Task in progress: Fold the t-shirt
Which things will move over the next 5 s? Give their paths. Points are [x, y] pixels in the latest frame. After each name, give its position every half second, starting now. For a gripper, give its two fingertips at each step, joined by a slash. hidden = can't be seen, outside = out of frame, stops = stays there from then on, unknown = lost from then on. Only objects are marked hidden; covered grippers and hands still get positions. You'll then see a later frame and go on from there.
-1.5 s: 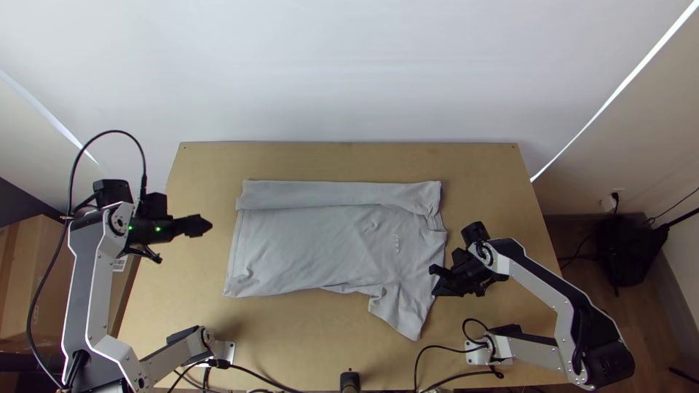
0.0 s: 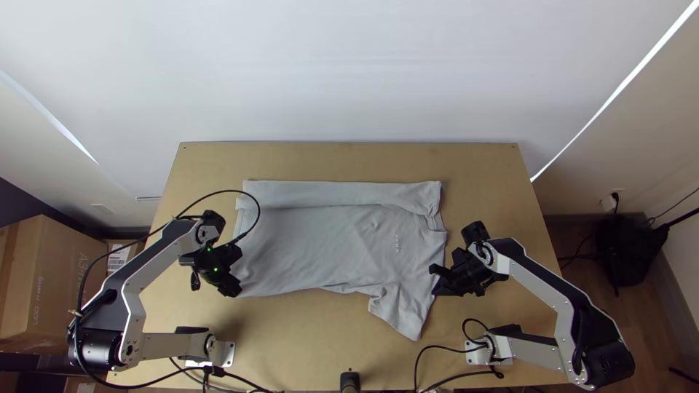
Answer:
light grey t-shirt: [343, 243] [343, 239] [343, 235] [340, 219] [339, 211] stops
robot's left gripper: [223, 287]/[242, 302] [213, 267]/[235, 277] [222, 249]/[222, 249] [213, 205]/[236, 213] [218, 184]/[241, 190] [230, 188]/[249, 191] [238, 187]/[258, 189] [214, 173]/[230, 169] [220, 204]/[235, 197] [245, 204]/[260, 198] [260, 205]/[276, 200]
robot's right gripper: [419, 287]/[443, 298] [424, 275]/[448, 287] [422, 251]/[447, 264] [417, 215]/[441, 228] [415, 183]/[437, 197] [411, 173]/[432, 185] [416, 172]/[437, 185] [439, 133]/[455, 153] [444, 122]/[454, 147] [436, 123]/[447, 147] [437, 123]/[448, 147]

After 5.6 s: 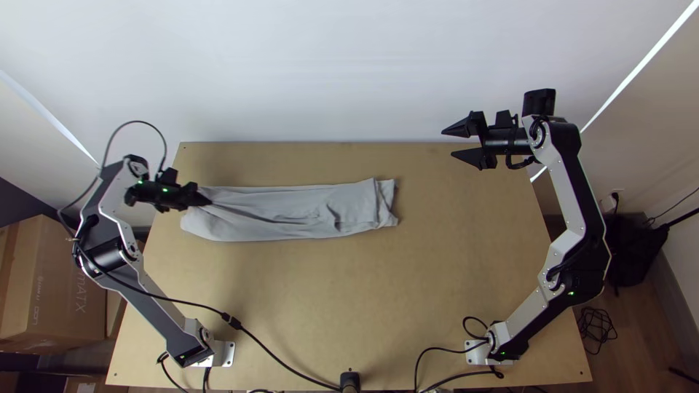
light grey t-shirt: [291, 211] [297, 207] [319, 205] [332, 208] [335, 212] [337, 214] [337, 214] [338, 213] [351, 203] [410, 177] [469, 173]
robot's left gripper: [205, 208]/[220, 198] [231, 185]/[249, 180] [289, 185]/[310, 185] [335, 195]/[359, 200] [381, 183]/[405, 194] [337, 148]/[364, 157] [289, 130]/[318, 136] [246, 122]/[277, 123] [230, 120]/[261, 121] [223, 121]/[254, 121] [219, 121]/[251, 122]
robot's right gripper: [439, 129]/[450, 153] [439, 129]/[450, 153] [446, 128]/[456, 152] [451, 141]/[462, 164] [443, 164]/[455, 184] [404, 183]/[420, 199] [375, 195]/[394, 205] [357, 186]/[375, 194] [366, 181]/[383, 191] [443, 160]/[456, 176] [513, 167]/[521, 188]

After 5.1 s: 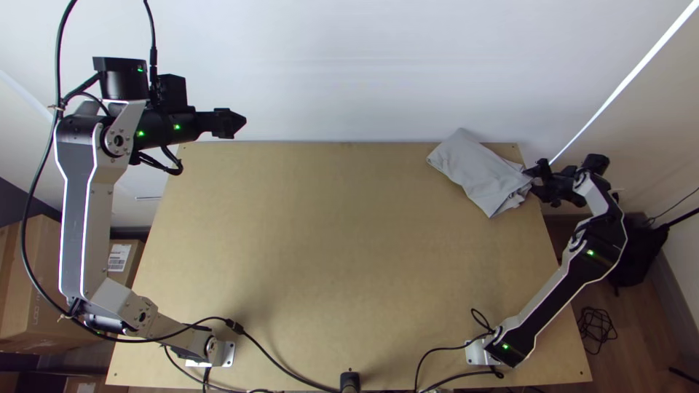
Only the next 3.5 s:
robot's left gripper: [218, 121]/[251, 121] [201, 116]/[235, 116] [138, 90]/[177, 85] [126, 106]/[167, 100] [162, 176]/[198, 173] [188, 223]/[220, 220] [212, 236]/[241, 239] [204, 237]/[234, 240]
robot's right gripper: [522, 166]/[530, 187] [603, 126]/[615, 149] outside [644, 14]/outside [500, 160]/[551, 150] [473, 233]/[516, 223] [446, 246]/[478, 236] [446, 246]/[477, 236]

